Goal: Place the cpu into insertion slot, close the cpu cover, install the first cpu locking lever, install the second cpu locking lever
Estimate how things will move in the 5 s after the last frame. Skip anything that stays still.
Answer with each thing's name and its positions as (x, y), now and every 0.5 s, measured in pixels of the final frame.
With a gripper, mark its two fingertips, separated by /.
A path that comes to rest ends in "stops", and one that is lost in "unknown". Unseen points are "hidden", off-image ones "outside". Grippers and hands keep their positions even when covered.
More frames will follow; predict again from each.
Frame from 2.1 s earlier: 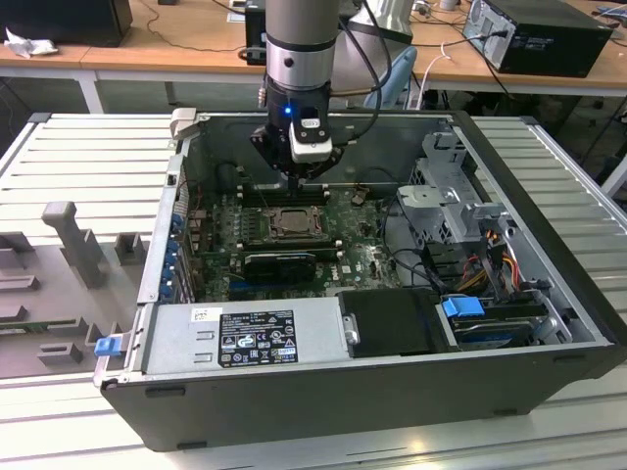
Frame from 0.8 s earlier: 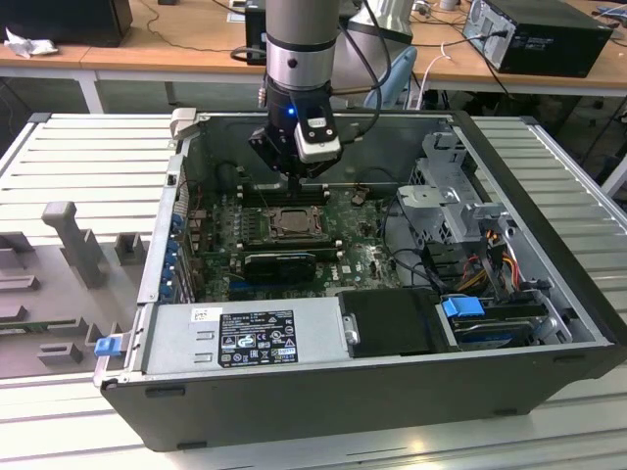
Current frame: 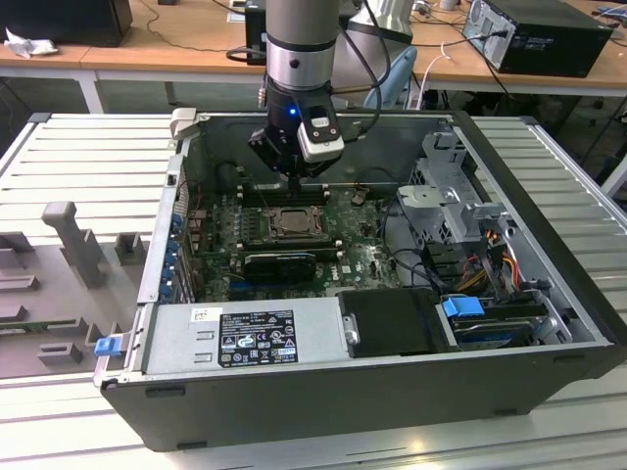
gripper: (294, 196)/(294, 196) (294, 196)/(293, 196) (294, 196)/(293, 196) (294, 196)/(293, 196) (294, 196)/(293, 196) (293, 196)/(293, 196) (293, 196)/(293, 196) (284, 196)/(284, 196) (275, 197)/(275, 197) (263, 196)/(263, 196) (256, 197)/(256, 197)

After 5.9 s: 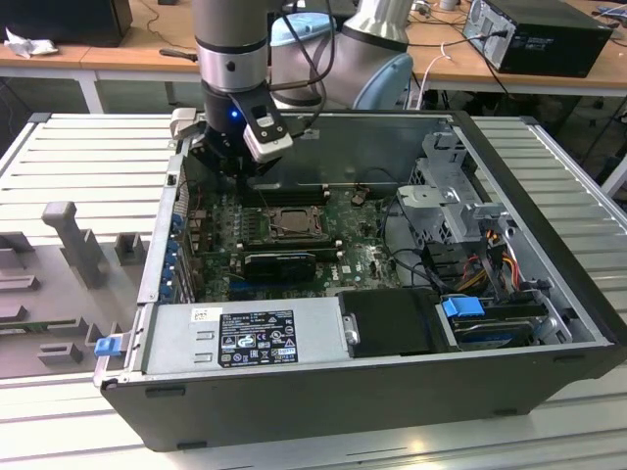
metal CPU locking lever: (260, 193) (260, 193) (260, 193) (260, 193) (260, 193) (266, 192) (273, 192) (279, 195) (285, 198) stops
gripper: (243, 197)/(242, 197) (243, 193)/(242, 193) (243, 191)/(242, 191) (243, 190)/(243, 190) (247, 188)/(246, 188) (257, 187)/(256, 187) (270, 187)/(269, 187) (283, 187)/(283, 187) (283, 186)/(283, 186) (285, 189)/(284, 189) (290, 193)/(290, 193)

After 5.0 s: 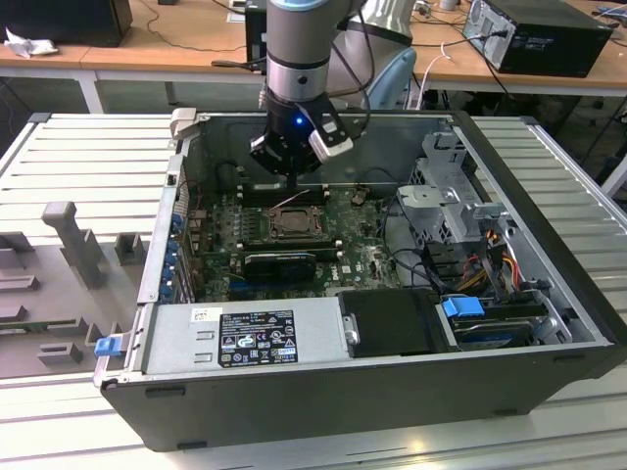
gripper: (290, 193)/(290, 193) (293, 193)/(293, 193) (297, 195)/(296, 195) (300, 198)/(299, 198) (299, 201)/(299, 201) (300, 202)/(300, 202) (300, 203)/(300, 203) stops

